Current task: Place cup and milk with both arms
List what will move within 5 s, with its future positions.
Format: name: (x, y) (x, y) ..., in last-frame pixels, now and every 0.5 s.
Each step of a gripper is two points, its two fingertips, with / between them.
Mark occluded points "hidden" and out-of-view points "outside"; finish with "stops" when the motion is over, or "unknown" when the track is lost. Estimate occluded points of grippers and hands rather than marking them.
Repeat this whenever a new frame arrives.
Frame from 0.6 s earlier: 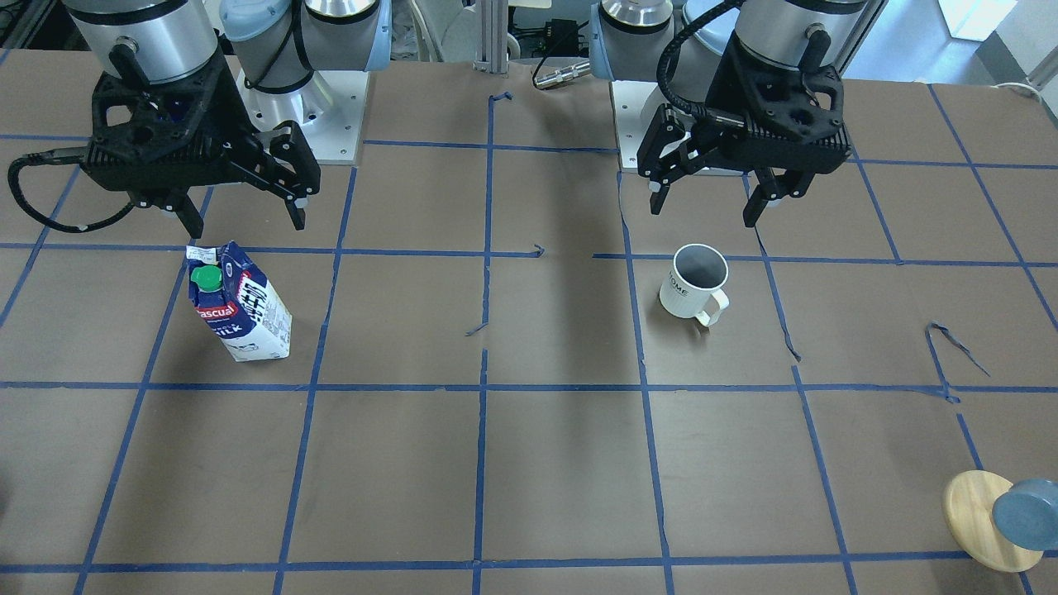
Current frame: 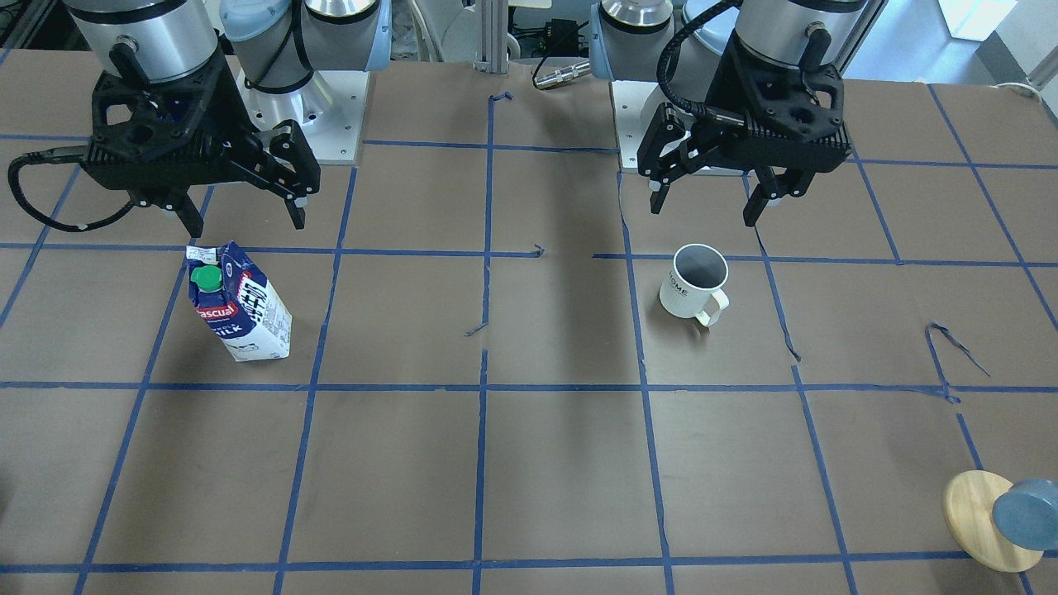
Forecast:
blue and white milk carton: (241, 304) (241, 304) (241, 304) (241, 304) (241, 304) (241, 304) (241, 304) (241, 304) (241, 304) (234, 307) (221, 312)
white mug: (694, 284) (694, 284) (694, 284) (694, 284) (694, 284) (694, 284) (694, 284) (694, 284) (694, 284) (599, 297) (521, 310)
robot's left gripper: (744, 220)/(659, 209) (744, 220)/(659, 209) (747, 219)/(661, 209) (748, 220)/(662, 210) (745, 220)/(660, 210) (728, 227)/(656, 223) (703, 250)/(645, 251) (679, 265)/(657, 265) (674, 276)/(671, 276) (610, 288)/(607, 290) (487, 319)/(485, 321)
robot's right gripper: (298, 225)/(205, 231) (297, 225)/(204, 232) (297, 225)/(204, 232) (297, 225)/(204, 232) (296, 226)/(203, 232) (246, 240)/(156, 246) (224, 265)/(142, 271) (245, 275)/(174, 279) (248, 270)/(184, 274) (234, 273)/(203, 276) (218, 272)/(188, 275)

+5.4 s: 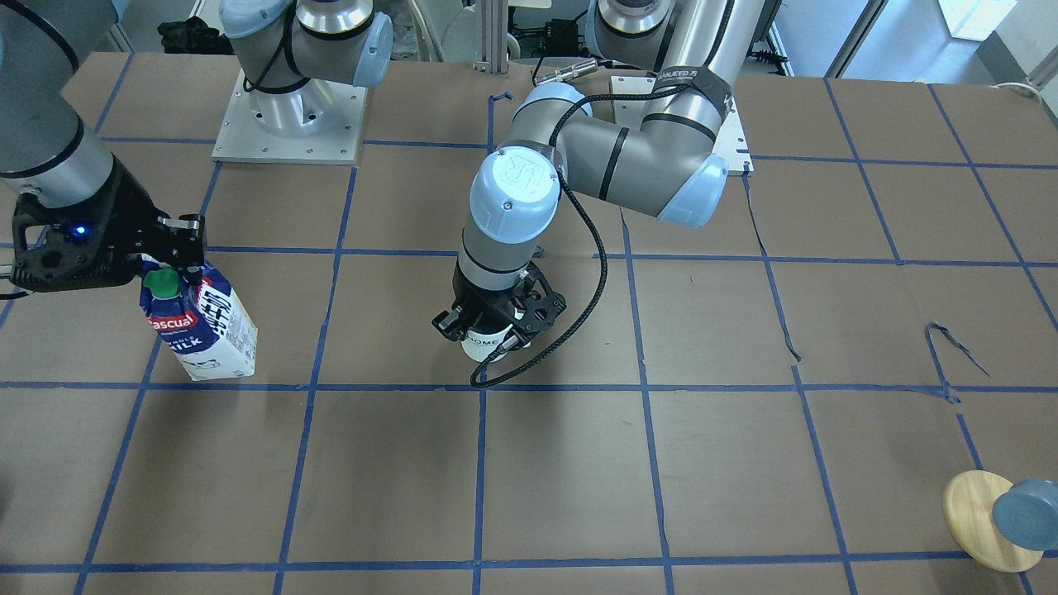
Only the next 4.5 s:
blue and white milk carton: (200, 319) (283, 316) (366, 313) (414, 321) (428, 324) stops
robot's left gripper: (478, 323)/(464, 336) (573, 302)/(514, 326) (708, 218)/(635, 224) (721, 181)/(642, 179) stops
robot's right gripper: (197, 279)/(165, 282) (225, 302)/(191, 304) (363, 288)/(333, 287) (431, 296)/(403, 295) (436, 303)/(408, 302) (436, 300)/(408, 299) (436, 294)/(407, 294) (443, 291)/(397, 291) (419, 302)/(340, 304) (307, 247)/(218, 253)

